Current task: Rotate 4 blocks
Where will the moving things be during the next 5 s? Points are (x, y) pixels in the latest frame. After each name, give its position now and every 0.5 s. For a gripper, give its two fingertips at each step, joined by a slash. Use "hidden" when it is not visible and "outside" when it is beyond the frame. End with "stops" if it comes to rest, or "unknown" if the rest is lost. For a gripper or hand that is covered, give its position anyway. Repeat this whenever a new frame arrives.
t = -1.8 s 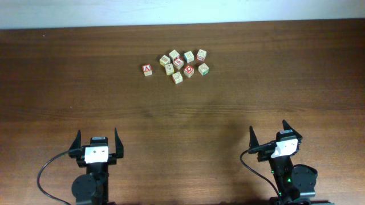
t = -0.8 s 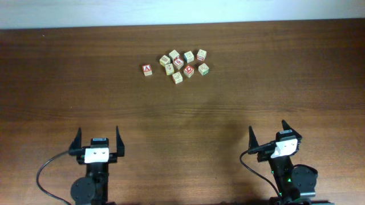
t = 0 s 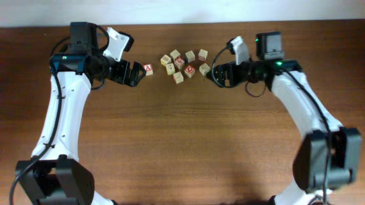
red letter A block: (147, 69) hidden hidden hidden (171, 120) (171, 120) (171, 120) (176, 120) (179, 120) stops
cream picture block: (169, 69) (169, 69) (169, 69) hidden hidden hidden (156, 125) (157, 127) (158, 128) (158, 128) (151, 146)
robot's left gripper: (120, 64)/(144, 73) (137, 70)/(156, 67) (142, 74)/(148, 73) (165, 120)/(181, 121) (162, 64)/(177, 64) (167, 69)/(174, 68) (148, 110)/(155, 110) (154, 122)/(172, 121) (153, 53)/(170, 57) (158, 61)/(163, 62) (162, 124)/(173, 125)
robot's right gripper: (207, 75)/(225, 69) (211, 77)/(234, 77) stops

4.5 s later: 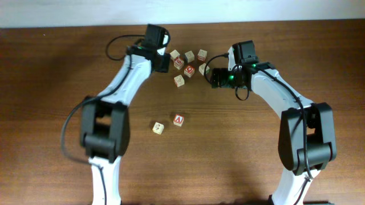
cream picture block: (158, 128) (151, 146) (151, 146) (151, 146) (151, 146) (151, 146) (151, 146) (151, 146) (151, 146) (154, 145) (155, 143)
green-sided block: (204, 69) (204, 69) hidden hidden hidden hidden (202, 108) (196, 119) (194, 123) hidden hidden
robot's left gripper: (158, 61)/(163, 62) (162, 124)/(173, 125) (121, 77)/(144, 73) (117, 77)/(142, 72) stops
robot's right gripper: (211, 80)/(233, 80) (211, 80)/(233, 80) (192, 68)/(211, 64) (197, 72)/(207, 69) (195, 69)/(208, 66) (199, 70)/(206, 69) (195, 110)/(201, 109) (188, 116)/(198, 115) (142, 141)/(155, 135) (143, 150)/(158, 144) (149, 136)/(165, 132)

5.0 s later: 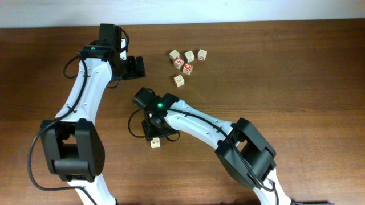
cream picture block: (155, 143) (156, 142) (156, 141) (157, 139) (161, 132) (166, 123) (168, 119) (168, 119) (164, 120) stops
yellow-sided block: hidden hidden hidden hidden hidden (184, 116) (184, 116) (178, 118) (173, 119) stops
robot's right gripper: (149, 136)/(165, 132) (150, 141)/(159, 139) (149, 130)/(164, 126) (152, 142)/(160, 140) (159, 120)/(166, 119) (159, 118)/(174, 115) (190, 109)/(195, 109) (183, 118)/(188, 117) (178, 122)/(187, 121) (194, 135)/(198, 134) (200, 131)/(203, 130)

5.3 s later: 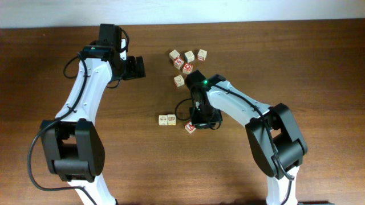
red letter A block: (190, 128) (187, 129) hidden hidden (182, 121) hidden hidden hidden hidden hidden (178, 120)
robot's right gripper: (200, 128)/(203, 128) (192, 133)/(194, 133) (186, 141)/(186, 141) (183, 130)/(183, 130) (193, 118)/(193, 118) (187, 125)/(187, 125) (186, 130)/(187, 130) (180, 127)/(181, 127) (188, 121)/(188, 121) (185, 122)/(185, 122) (207, 115)/(208, 115)

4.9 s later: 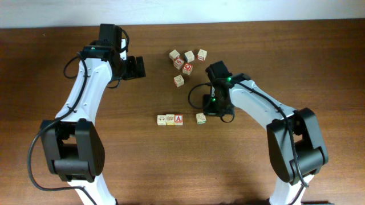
green-sided block: (201, 119) (191, 120) hidden hidden hidden hidden hidden (186, 120) (188, 120) (192, 120) (192, 120)
robot's left gripper: (117, 77)/(142, 72) (118, 77)/(144, 72) (118, 76)/(144, 72) (118, 76)/(144, 72) (118, 76)/(144, 72) (118, 76)/(144, 72) (118, 76)/(144, 72) (143, 92)/(143, 92) (154, 119)/(154, 119) (162, 120)/(162, 120) (162, 120)/(162, 120)
robot's right gripper: (210, 112)/(210, 112) (192, 118)/(192, 118) (182, 136)/(182, 136) (186, 127)/(186, 127) (187, 130)/(187, 130) (187, 126)/(187, 126) (222, 89)/(233, 90) (203, 104)/(203, 104) (197, 113)/(197, 113) (202, 117)/(202, 117) (197, 120)/(197, 120)

